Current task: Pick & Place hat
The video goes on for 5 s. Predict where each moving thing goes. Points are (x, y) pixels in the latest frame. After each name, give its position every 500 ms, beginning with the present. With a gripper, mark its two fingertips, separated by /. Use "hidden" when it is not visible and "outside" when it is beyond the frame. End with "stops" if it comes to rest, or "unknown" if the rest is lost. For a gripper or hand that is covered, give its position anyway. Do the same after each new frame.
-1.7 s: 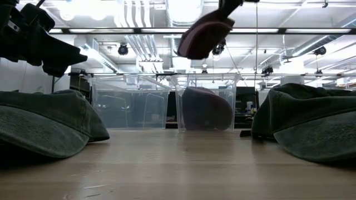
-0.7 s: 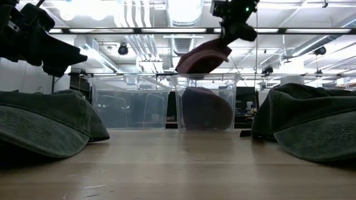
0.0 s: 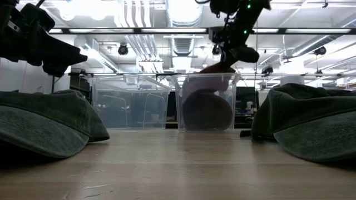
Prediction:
red baseball cap: (208, 83) (209, 87) (210, 91) (210, 90) (210, 90) (209, 94) (208, 99) (208, 103) (208, 99) stops
red baseball cap: (207, 110) (209, 111) (210, 112) (210, 112) (210, 112) (210, 113) (210, 115) stops
robot's left gripper: (81, 60)/(75, 54) (81, 60)/(75, 54) (81, 60)/(75, 54) (81, 60)/(75, 54) (81, 59)/(75, 54) (81, 59)/(75, 54) (81, 59)/(75, 54) (81, 60)/(75, 54) (81, 60)/(75, 54) (81, 59)/(75, 54) (86, 20)/(81, 13)
robot's right gripper: (220, 71)/(220, 71) (223, 82)/(223, 82) (221, 77)/(220, 76) (226, 72)/(224, 66) (212, 45)/(212, 39) (213, 55)/(214, 56) (210, 87)/(211, 88) (210, 78)/(212, 79) (208, 22)/(210, 27) (191, 7)/(192, 14) (168, 15)/(169, 21)

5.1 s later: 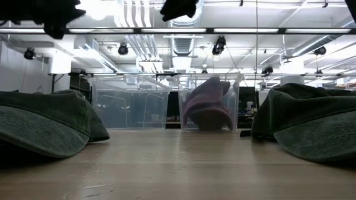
robot's left gripper: (85, 9)/(80, 2) outside outside outside outside (62, 35)/(63, 33) (43, 65)/(45, 63) (60, 71)/(63, 71) (61, 68)/(65, 65) (57, 71)/(67, 63) (55, 81)/(72, 74)
robot's right gripper: (163, 11)/(164, 18) outside/(151, 2) outside outside outside outside stops

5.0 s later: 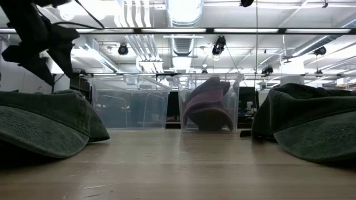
red baseball cap: hidden hidden hidden hidden hidden hidden hidden hidden hidden (53, 89) (52, 74)
robot's left gripper: (55, 81)/(72, 74) (59, 94)/(72, 93) (62, 109)/(73, 108) (62, 113)/(73, 113) (66, 106)/(77, 103) (57, 104)/(63, 102) (53, 113)/(58, 113) (55, 114)/(58, 115) (57, 113)/(57, 113) (61, 90)/(61, 90) (57, 59)/(57, 59)

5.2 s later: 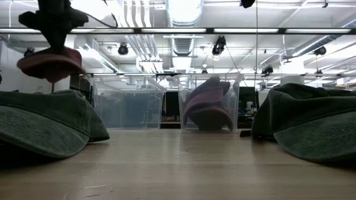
red baseball cap: (52, 63) (109, 45) (166, 37) (188, 33) (190, 33) (196, 30) (195, 32) (197, 29) (201, 27) stops
robot's left gripper: (62, 52)/(62, 52) (118, 19)/(118, 19) (163, 23)/(163, 23) (182, 19)/(182, 19) (184, 19)/(184, 19) (189, 14)/(189, 14) (189, 13)/(189, 13) (190, 12)/(190, 12) (195, 5)/(195, 5) stops
robot's right gripper: outside outside outside outside outside/(216, 0) (208, 14)/(206, 14) (207, 14)/(202, 14) (209, 7)/(202, 7) (208, 10)/(201, 8) (213, 12)/(206, 11) (212, 13)/(208, 12)

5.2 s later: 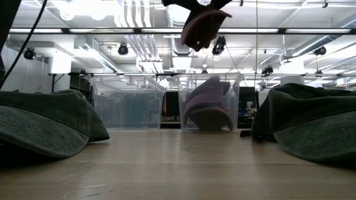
red baseball cap: (204, 28) (204, 28) (204, 28) (204, 28) (205, 35) (209, 47) (209, 66) (209, 86) (209, 93) (210, 90) (210, 89)
robot's left gripper: (196, 5)/(196, 5) (197, 4)/(197, 4) (197, 4)/(197, 4) (197, 4)/(198, 3) (196, 6)/(198, 3) (176, 3)/(180, 2) (143, 5)/(147, 2) (132, 20)/(136, 17) (133, 25)/(138, 23) stops
robot's right gripper: (211, 13)/(209, 13) (211, 13)/(211, 13) (211, 14)/(211, 14) (212, 15)/(212, 15) (212, 15)/(212, 15) (213, 24)/(213, 24) (206, 49)/(206, 49) (211, 75)/(211, 75) (217, 83)/(217, 82) (223, 74)/(220, 73) (205, 45)/(204, 46)

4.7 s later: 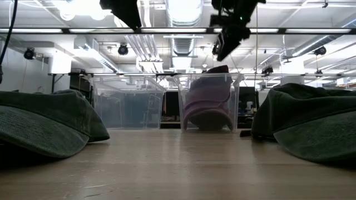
robot's left gripper: (134, 25)/(139, 23) (134, 25)/(138, 23) (134, 25)/(138, 23) (137, 26)/(142, 23) (138, 28)/(142, 26) (137, 30)/(140, 29) (116, 48)/(118, 47) (96, 36)/(98, 32) (99, 33)/(102, 30) stops
robot's right gripper: (220, 61)/(218, 61) (200, 58)/(199, 58) (202, 95)/(202, 95) (203, 100)/(203, 100) (205, 78)/(205, 78) (213, 28)/(213, 28) outside outside (293, 34)/(293, 34) (319, 39)/(317, 44) (340, 59)/(335, 69)

